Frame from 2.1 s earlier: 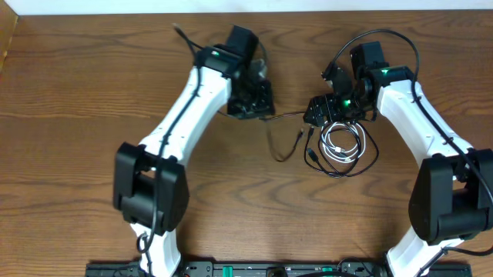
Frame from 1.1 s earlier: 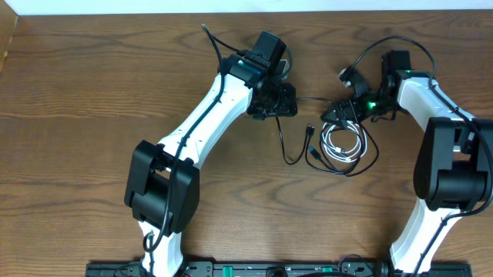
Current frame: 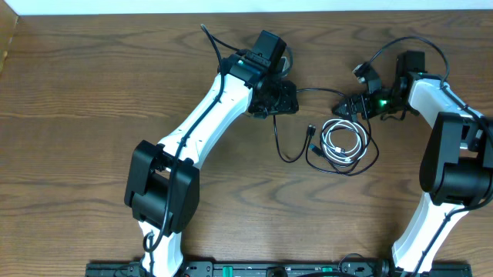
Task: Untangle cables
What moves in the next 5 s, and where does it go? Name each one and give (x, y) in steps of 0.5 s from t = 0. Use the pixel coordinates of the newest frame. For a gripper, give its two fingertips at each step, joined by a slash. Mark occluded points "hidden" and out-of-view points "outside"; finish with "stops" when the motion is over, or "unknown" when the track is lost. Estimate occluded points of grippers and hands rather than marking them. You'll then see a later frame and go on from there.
black cable: (317, 133) (309, 139) (296, 143) (276, 146) (268, 146) (261, 145) (257, 142) (256, 138) (250, 138) (248, 137) (246, 135)
robot's left gripper: (278, 109)/(297, 108) (282, 102)/(297, 100) (260, 90)/(272, 85) (258, 90)/(271, 84) (258, 88)/(266, 84) (262, 89)/(270, 86) (265, 88)/(272, 84) (264, 85)/(272, 79) (235, 79)/(247, 71) (191, 95)/(211, 89) (175, 120)/(192, 113)
robot's right gripper: (333, 111)/(352, 104) (286, 129)/(295, 118) (277, 127)/(279, 116) (273, 126)/(269, 114) (277, 123)/(276, 112) (261, 127)/(259, 113) (258, 118)/(257, 115) (259, 117)/(258, 114) (260, 114)/(260, 114) (260, 112)/(273, 113) (233, 125)/(249, 124)

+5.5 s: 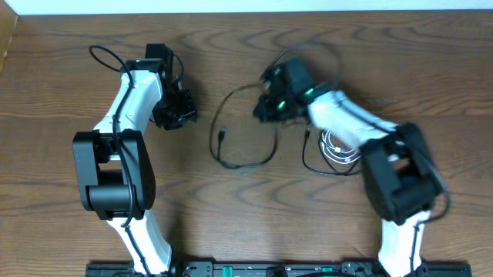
black cable: (243, 134) (392, 91) (483, 83) (482, 96) (476, 75) (477, 73) stops
black cable: (341, 150) (343, 150) (344, 149) (344, 149) (344, 149) (344, 149) (344, 149) (344, 149) (344, 149) (344, 149) (320, 154)
coiled white cable: (343, 142) (343, 142) (343, 142) (343, 142) (343, 142) (343, 142) (343, 142) (343, 142) (343, 142) (343, 142) (321, 143)
robot's left gripper: (182, 125)/(195, 120) (182, 124)/(195, 119) (184, 123)/(197, 118) (185, 123)/(198, 118) (183, 116)/(197, 111) (202, 84)/(219, 81) (270, 112)/(290, 111) (309, 144)/(327, 142) (324, 145)/(339, 144) (325, 148)/(334, 147) (307, 141)/(309, 141)
robot's right gripper: (253, 116)/(253, 116) outside outside outside outside (412, 61)/(438, 82) (387, 75)/(419, 91) (388, 80)/(420, 96) (388, 81)/(421, 96) (388, 80)/(422, 95) (384, 80)/(416, 92)

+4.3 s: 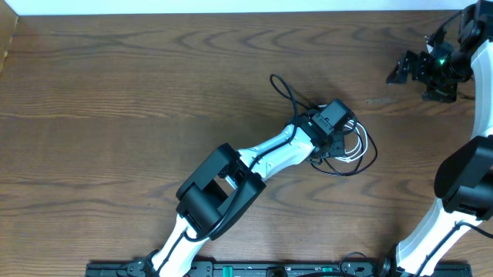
black cable: (344, 149) (332, 152) (304, 149) (290, 136) (292, 131) (297, 142) stops
coiled white cable: (344, 139) (332, 143) (310, 138) (298, 123) (294, 117) (297, 132) stops
robot's left gripper: (325, 148)/(337, 148) (319, 145)/(320, 145) (312, 116)/(314, 116) (311, 94)/(312, 94) (316, 80)/(318, 80) (315, 74)/(316, 74) (273, 99)/(285, 99) (270, 115)/(282, 119) (271, 114)/(282, 120) (267, 115)/(276, 120) (274, 122)/(275, 123)
robot's right gripper: (388, 80)/(422, 95) (388, 80)/(422, 94) (367, 79)/(385, 84) (362, 83)/(372, 83) (328, 81)/(342, 74) (311, 80)/(335, 75) (337, 75)/(373, 80) (344, 83)/(381, 87) (345, 93)/(382, 96) stops

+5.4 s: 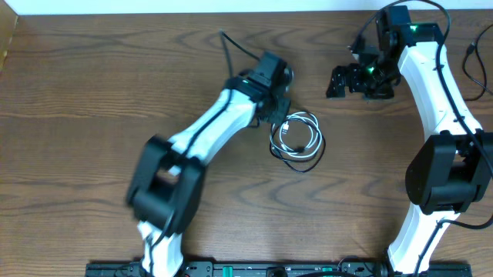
black cable: (298, 142) (283, 115) (277, 100) (263, 81) (245, 68) (248, 62) (250, 65) (248, 70) (245, 74) (274, 69) (386, 58)
coiled white cable: (297, 136) (281, 122) (278, 115) (273, 118) (263, 106) (263, 107) (266, 125) (263, 126) (260, 128) (261, 127) (267, 118)
robot's left gripper: (278, 110)/(279, 111) (287, 76)/(288, 76) (273, 48)/(275, 48) (259, 23)/(261, 23) (223, 21)/(225, 21) (224, 12)/(226, 13) outside outside outside outside (226, 28)/(251, 21)
robot's right gripper: (328, 94)/(360, 96) (307, 91)/(328, 87) (295, 95)/(315, 86) (280, 94)/(304, 86) (263, 74)/(267, 73) (278, 61)/(296, 55) (277, 73)/(296, 58) (273, 81)/(281, 59) (249, 87)/(249, 62) (269, 53)/(269, 53) outside

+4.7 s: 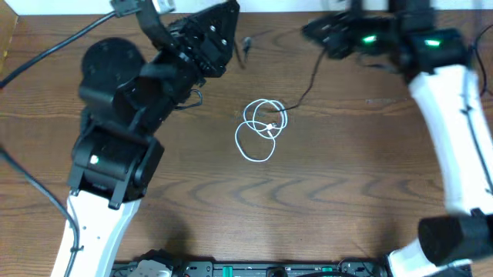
black cable: (289, 65) (451, 52) (479, 126) (483, 106) hidden hidden (485, 99) stops
coiled white cable: (262, 127) (270, 112) (270, 112) (270, 112) (270, 112) (270, 112) (270, 112) (270, 112) (315, 110) (373, 108) (419, 106)
robot's left gripper: (224, 8)/(236, 5) (227, 40)/(255, 34) (229, 48)/(257, 43) (229, 50)/(257, 45) (229, 52)/(258, 50) (177, 68)/(206, 61) (170, 72)/(199, 64) stops
robot's right gripper: (308, 27)/(308, 27) outside outside outside (488, 41)/outside (348, 54)/(383, 59) (291, 93)/(312, 94) (283, 109)/(297, 110) (293, 116)/(293, 116) (355, 108)/(355, 108) (473, 77)/(473, 77)

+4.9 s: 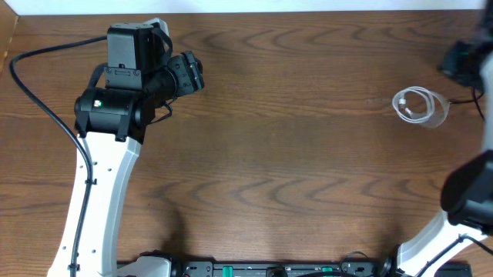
robot's left gripper: (170, 74)/(199, 66) (166, 76)/(205, 66) (165, 76)/(205, 65) (165, 76)/(206, 65) (165, 77)/(206, 65) (165, 77)/(206, 66) (165, 77)/(206, 65) (165, 77)/(206, 65) (165, 77)/(206, 65) (160, 76)/(202, 66) (135, 98)/(181, 96)
robot's right gripper: (459, 75)/(459, 75) (458, 76)/(478, 90) (367, 78)/(403, 83) (356, 111)/(408, 101) (403, 153)/(464, 155) (397, 135)/(450, 138) (368, 148)/(413, 142) (359, 157)/(401, 151) stops

